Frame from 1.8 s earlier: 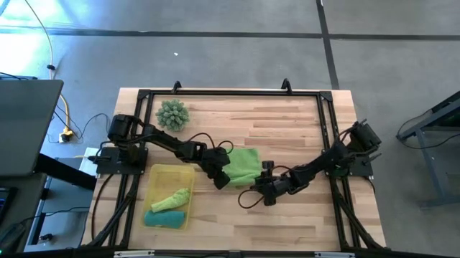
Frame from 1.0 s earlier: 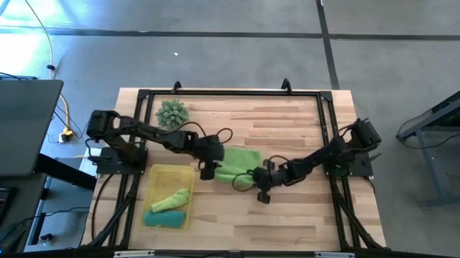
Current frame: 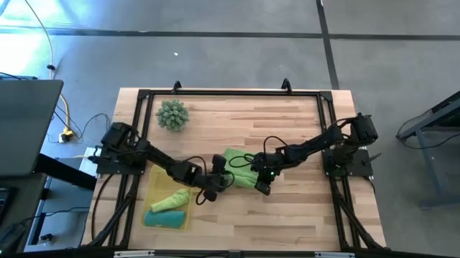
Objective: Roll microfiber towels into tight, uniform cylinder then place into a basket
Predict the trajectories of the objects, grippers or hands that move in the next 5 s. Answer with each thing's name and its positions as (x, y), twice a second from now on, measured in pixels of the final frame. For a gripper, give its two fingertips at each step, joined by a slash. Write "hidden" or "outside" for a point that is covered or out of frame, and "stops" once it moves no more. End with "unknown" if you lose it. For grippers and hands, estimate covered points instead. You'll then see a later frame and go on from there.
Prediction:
robot's left gripper: (230, 174)/(228, 181) (229, 181)/(227, 189) (227, 176)/(226, 182) (223, 186)/(223, 187) (226, 188)/(226, 188) (227, 186)/(227, 187) (227, 186)/(227, 186) (228, 186)/(228, 186) (226, 185)/(226, 187) (221, 185)/(221, 189) (214, 172)/(214, 176)

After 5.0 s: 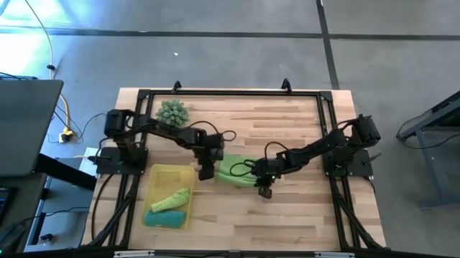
green microfiber towel: (239, 171) (238, 172) (237, 172) (236, 164) (238, 153) (239, 149) (239, 148) (238, 149) (235, 151) stops
robot's left gripper: (214, 172)/(214, 176) (205, 149)/(206, 155) (197, 139)/(199, 144) (210, 159)/(210, 166) (222, 157)/(221, 165) (225, 152)/(224, 159) (225, 149)/(223, 157) (222, 154)/(221, 159) (217, 165)/(218, 166) stops
robot's right gripper: (256, 186)/(256, 186) (256, 186)/(256, 186) (256, 181)/(256, 181) (256, 176)/(256, 176) (254, 165)/(254, 165) (254, 163)/(254, 162) (254, 163)/(254, 162) (254, 163)/(254, 163) (254, 167)/(255, 163) (254, 167)/(252, 161) (250, 163)/(250, 157)

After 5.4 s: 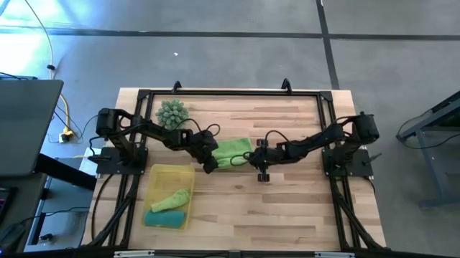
green microfiber towel: (232, 153) (234, 157) (237, 155) (239, 153) (239, 152) (240, 154) (240, 159) (240, 162) stops
robot's left gripper: (217, 167)/(218, 168) (219, 169)/(219, 171) (224, 165)/(222, 171) (223, 163)/(222, 169) (226, 156)/(225, 161) (226, 157)/(226, 162) (227, 167)/(227, 168) (225, 174)/(225, 174) stops
robot's right gripper: (250, 163)/(250, 162) (253, 166)/(253, 166) (256, 165)/(256, 165) (257, 164)/(257, 164) (257, 164)/(257, 164) (256, 163)/(256, 163) (258, 162)/(259, 159) (257, 170)/(256, 164) (257, 171)/(256, 165) (256, 174)/(255, 165) (254, 171)/(254, 165)

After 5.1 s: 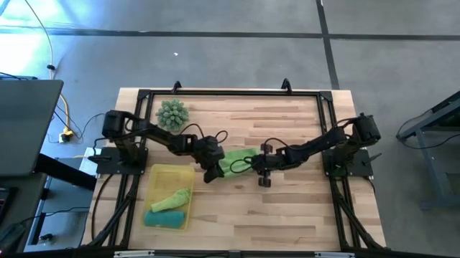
green microfiber towel: (237, 163) (236, 168) (237, 171) stops
robot's left gripper: (223, 175)/(224, 177) (225, 182)/(223, 187) (225, 179)/(224, 184) (226, 175)/(226, 179) (224, 186)/(224, 186) (223, 181)/(223, 182) stops
robot's right gripper: (254, 169)/(254, 166) (255, 177)/(255, 177) (257, 178)/(257, 178) (257, 179)/(257, 179) (260, 181)/(259, 178) (265, 179)/(263, 174) (258, 184)/(257, 179) (257, 183)/(256, 178) (255, 178)/(254, 169) (257, 182)/(256, 172) (256, 182)/(255, 173)

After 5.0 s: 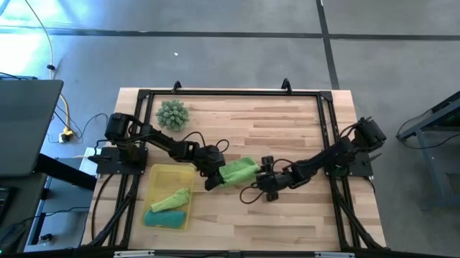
robot's right gripper: (256, 182)/(255, 173) (254, 178)/(253, 170) (251, 174)/(251, 169) (249, 178)/(249, 178) (252, 181)/(253, 181) (252, 179)/(252, 179) (252, 179)/(252, 178) (260, 178)/(258, 173) (257, 185)/(255, 180) (255, 183)/(252, 176) (251, 179)/(248, 170)

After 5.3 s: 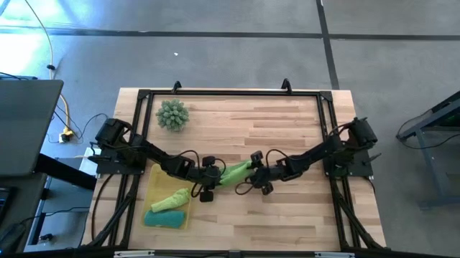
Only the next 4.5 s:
robot's left gripper: (220, 181)/(220, 184) (221, 181)/(220, 184) (221, 181)/(221, 184) (220, 179)/(220, 182) (216, 172)/(216, 176) (217, 170)/(216, 177) (223, 173)/(222, 180) (222, 173)/(221, 179) (223, 177)/(223, 182) (223, 177)/(223, 182)
robot's right gripper: (249, 176)/(246, 168) (250, 177)/(247, 169) (249, 175)/(247, 167) (249, 174)/(249, 172) (251, 177)/(251, 177) (252, 177)/(253, 177) (253, 177)/(253, 177) (253, 178)/(253, 177) (260, 172)/(259, 167) (252, 181)/(251, 175)

